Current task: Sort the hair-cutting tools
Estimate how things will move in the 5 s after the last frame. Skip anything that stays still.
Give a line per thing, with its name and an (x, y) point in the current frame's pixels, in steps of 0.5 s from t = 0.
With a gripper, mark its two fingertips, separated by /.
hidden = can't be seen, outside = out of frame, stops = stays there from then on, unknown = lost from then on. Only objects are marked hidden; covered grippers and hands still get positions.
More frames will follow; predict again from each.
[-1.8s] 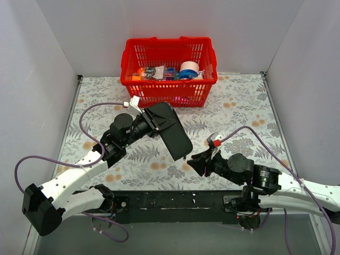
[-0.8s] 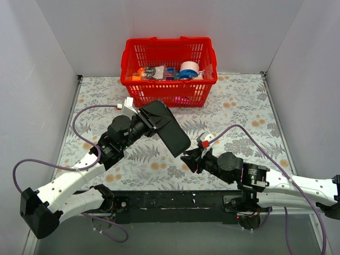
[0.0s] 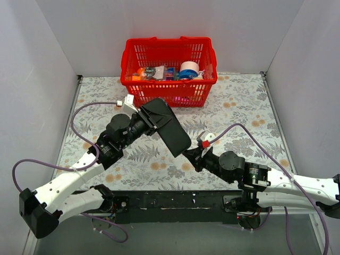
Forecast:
black zippered case: (166, 127) (171, 135) (176, 145) (181, 162) (183, 173) (183, 181) (182, 188) (181, 192) (181, 191) (190, 172) (195, 147)
robot's left gripper: (168, 118)/(170, 116) (175, 124)/(178, 124) (181, 137)/(183, 138) (188, 162)/(190, 163) (190, 183)/(191, 185) (190, 182)/(191, 186) (190, 189)/(190, 192) (190, 192)/(189, 196) (186, 192)/(185, 197) (156, 146)/(162, 149) (154, 153)/(157, 154)
robot's right gripper: (183, 151)/(183, 151) (189, 156)/(189, 156) (192, 163)/(192, 163) (196, 155)/(196, 155) (208, 144)/(208, 144) (204, 146)/(205, 145) (208, 164)/(214, 153) (196, 186)/(197, 174) (187, 180)/(187, 180) (205, 166)/(205, 166) (217, 140)/(217, 140)

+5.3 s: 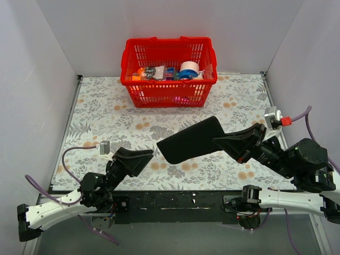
black zippered case: (192, 140) (181, 139) (175, 140) (172, 142) (168, 147) (166, 151) (171, 147) (175, 139) (176, 136) (177, 137) (179, 137)
robot's left gripper: (153, 150)/(153, 154) (153, 152)/(150, 159) (152, 153)/(149, 160) (156, 151)/(152, 162) (154, 150)/(151, 162) (154, 154)/(152, 159) (159, 148)/(159, 153) (162, 140)/(164, 144) (162, 135)/(165, 138) (165, 137)/(167, 141) (169, 138)/(171, 143)
robot's right gripper: (213, 137)/(213, 136) (200, 135)/(200, 134) (196, 134)/(196, 134) (195, 135)/(195, 135) (186, 141)/(186, 141) (186, 143)/(186, 143) (198, 150)/(205, 136) (193, 162)/(203, 147) (187, 150)/(200, 138) (189, 141)/(200, 131) (188, 143)/(198, 132)

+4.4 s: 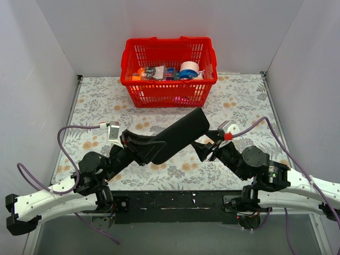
robot's left gripper: (163, 137)/(166, 141) (168, 138)/(171, 143) (170, 137)/(173, 143) (171, 136)/(174, 142) (169, 136)/(172, 141) (164, 136)/(168, 141) (165, 136)/(169, 140) (164, 135)/(168, 140) (164, 135)/(167, 140) (164, 137)/(168, 142) (166, 141)/(170, 145)
robot's right gripper: (190, 141)/(202, 131) (187, 143)/(197, 132) (194, 138)/(194, 138) (195, 139)/(195, 139) (208, 138)/(208, 138) (205, 146)/(214, 138) (190, 150)/(197, 140) (189, 147)/(191, 143) (193, 142)/(193, 142) (200, 143)/(200, 143) (205, 144)/(205, 144)

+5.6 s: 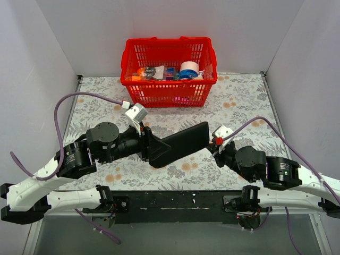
black zippered case: (176, 145) (175, 153) (174, 154) (171, 157) (171, 159) (174, 167) (178, 177) (181, 188) (183, 183) (183, 176) (189, 159)
robot's left gripper: (165, 143)/(170, 146) (164, 151)/(169, 155) (164, 154)/(168, 158) (159, 156)/(163, 159) (158, 154)/(161, 158) (163, 172)/(163, 179) (163, 180)/(161, 187) (167, 178)/(165, 185) (171, 175)/(170, 183) (155, 149)/(158, 159) (134, 141)/(137, 144)
robot's right gripper: (207, 144)/(207, 144) (203, 158)/(203, 158) (204, 151)/(204, 151) (199, 155)/(199, 155) (206, 176)/(211, 155) (226, 162)/(233, 143) (222, 187)/(218, 165) (215, 193)/(209, 170) (205, 188)/(203, 180) (202, 173)/(202, 173) (215, 159)/(215, 159)

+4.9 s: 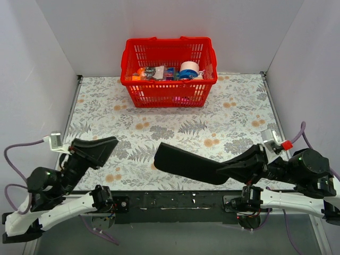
black zippered case: (192, 164) (181, 144) (173, 138) (160, 142) (150, 147) (144, 151) (146, 154) (153, 150) (152, 124) (152, 116) (146, 114)
robot's left gripper: (116, 137)/(118, 139) (142, 140)/(143, 150) (148, 145)/(145, 165) (145, 145)/(141, 168) (145, 140)/(141, 162) (139, 131)/(136, 150) (140, 134)/(138, 144) (150, 133)/(150, 142) (146, 103)/(150, 109) (140, 97)/(145, 99) (132, 96)/(137, 95)
robot's right gripper: (215, 167)/(215, 167) (203, 149)/(203, 149) (200, 143)/(200, 142) (184, 147)/(184, 147) (173, 154)/(173, 154) (168, 156)/(168, 154) (165, 175)/(164, 164) (174, 184)/(172, 162) (182, 166)/(192, 153) (177, 150)/(188, 139) (166, 147)/(177, 136)

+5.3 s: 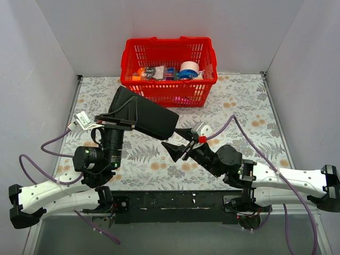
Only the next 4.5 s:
black zippered case: (143, 113) (145, 112) (147, 112) (156, 117) (138, 114) (128, 122) (134, 139) (138, 144) (138, 143) (137, 142)
robot's left gripper: (130, 97)/(134, 95) (128, 97)/(131, 95) (138, 94)/(143, 94) (148, 102)/(154, 105) (118, 104)/(120, 104) (117, 109)/(116, 105) (123, 129)/(122, 125) (125, 132)/(126, 129) (123, 131)/(123, 127) (125, 129)/(124, 125)
robot's right gripper: (162, 141)/(173, 129) (164, 136)/(164, 136) (167, 139)/(167, 139) (175, 143)/(175, 143) (178, 160)/(182, 151) (197, 154)/(197, 154) (186, 162)/(186, 162) (174, 163)/(174, 163) (174, 165)/(174, 165) (171, 166)/(171, 166)

